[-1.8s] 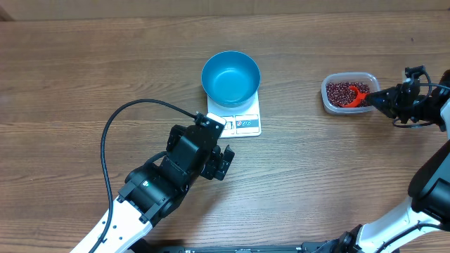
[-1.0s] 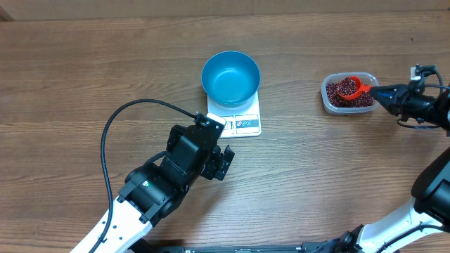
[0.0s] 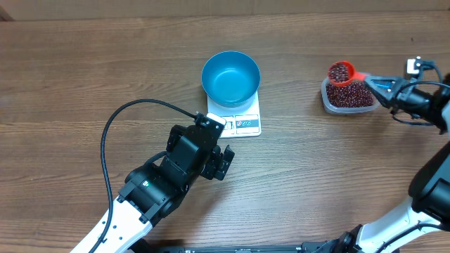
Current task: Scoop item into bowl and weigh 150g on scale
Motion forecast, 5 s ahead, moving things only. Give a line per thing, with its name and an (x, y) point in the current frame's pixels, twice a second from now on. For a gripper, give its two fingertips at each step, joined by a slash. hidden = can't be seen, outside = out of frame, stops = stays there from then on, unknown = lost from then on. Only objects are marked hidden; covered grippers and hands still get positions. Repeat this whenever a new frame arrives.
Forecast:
red measuring scoop: (347, 74) (312, 72) (278, 69) (249, 66) (247, 64) (247, 63) (246, 61) (244, 60) (243, 57) (246, 48) (289, 36)
robot's right gripper: (363, 81)/(363, 81) (313, 78)/(313, 78) (282, 69)/(282, 69) (267, 66)/(267, 66) (264, 64)/(264, 64) (264, 64)/(264, 64) (263, 65)/(263, 65) (263, 63)/(263, 63) (262, 63)/(262, 63) (263, 53)/(263, 53) (306, 39)/(306, 39)

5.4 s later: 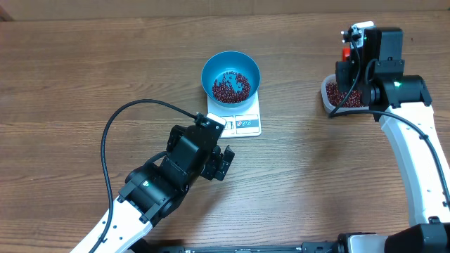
red measuring scoop: (347, 56) hidden hidden hidden hidden hidden (338, 95) (340, 97) stops
robot's right gripper: (351, 66)/(351, 66) (366, 81)/(366, 81) (357, 93)/(357, 93) (351, 98)/(351, 98) (339, 100)/(339, 100) (341, 100)/(341, 100) (334, 99)/(334, 99) (339, 98)/(339, 98) (343, 99)/(343, 99) (345, 98)/(345, 98) (350, 98)/(350, 98)

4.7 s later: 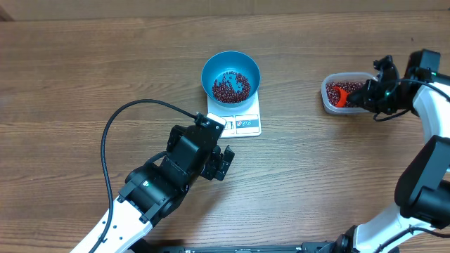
red measuring scoop: (343, 96) (343, 96) (345, 97) (350, 98) (349, 96) (347, 92) (327, 88) (307, 84) (286, 79) (262, 71) (244, 67)
robot's right gripper: (350, 99)/(350, 99) (351, 99)/(351, 99) (353, 101)/(353, 101) (364, 102)/(364, 102) (364, 100)/(364, 100) (363, 96)/(363, 96) (364, 90)/(364, 90) (340, 85)/(340, 85) (297, 78)/(297, 78) (276, 68)/(276, 68) (260, 66)/(260, 66)

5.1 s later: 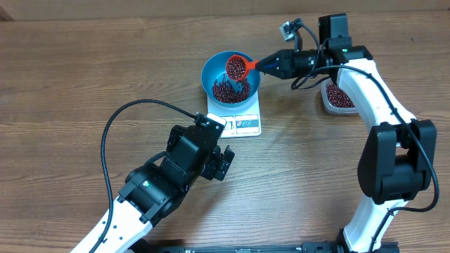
red measuring scoop: (242, 67) (243, 66) (242, 61) (238, 59) (237, 56) (245, 49) (295, 31) (348, 44) (363, 71) (363, 79) (361, 82)
robot's right gripper: (258, 67)/(258, 67) (259, 66)/(259, 66) (258, 62)/(258, 62) (256, 61)/(256, 61) (256, 59)/(256, 59) (259, 56)/(259, 56) (314, 28)/(314, 28) (361, 58)/(361, 58) (369, 73)/(369, 73) (367, 81)/(367, 81) (364, 85)/(364, 85)

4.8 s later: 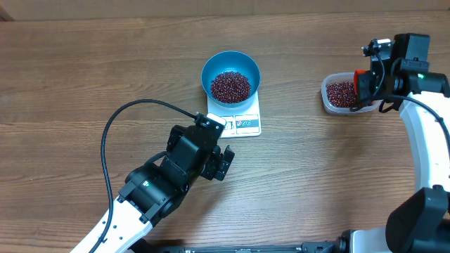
red measuring scoop: (361, 82) hidden hidden hidden hidden (341, 95) stops
robot's right gripper: (364, 84)/(364, 84) (373, 87)/(373, 87) (372, 92)/(372, 92) (363, 97)/(363, 97) (348, 99)/(348, 99) (341, 98)/(341, 98) (338, 97)/(338, 97) (336, 97)/(336, 97) (336, 97)/(336, 97) (341, 96)/(341, 96) (344, 96)/(344, 96)

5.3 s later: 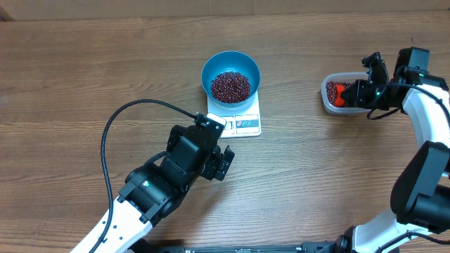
red measuring scoop: (342, 96) (345, 94) (345, 94) (346, 95) (351, 96) (350, 94) (350, 92) (352, 91) (350, 87) (336, 83) (297, 81)
robot's right gripper: (343, 96)/(344, 96) (352, 96)/(352, 96) (352, 98)/(352, 98) (357, 100)/(357, 100) (365, 100)/(365, 100) (363, 98)/(363, 98) (361, 96)/(361, 96) (370, 97)/(370, 97) (370, 93)/(370, 93) (356, 89)/(356, 89) (304, 84)/(304, 84)

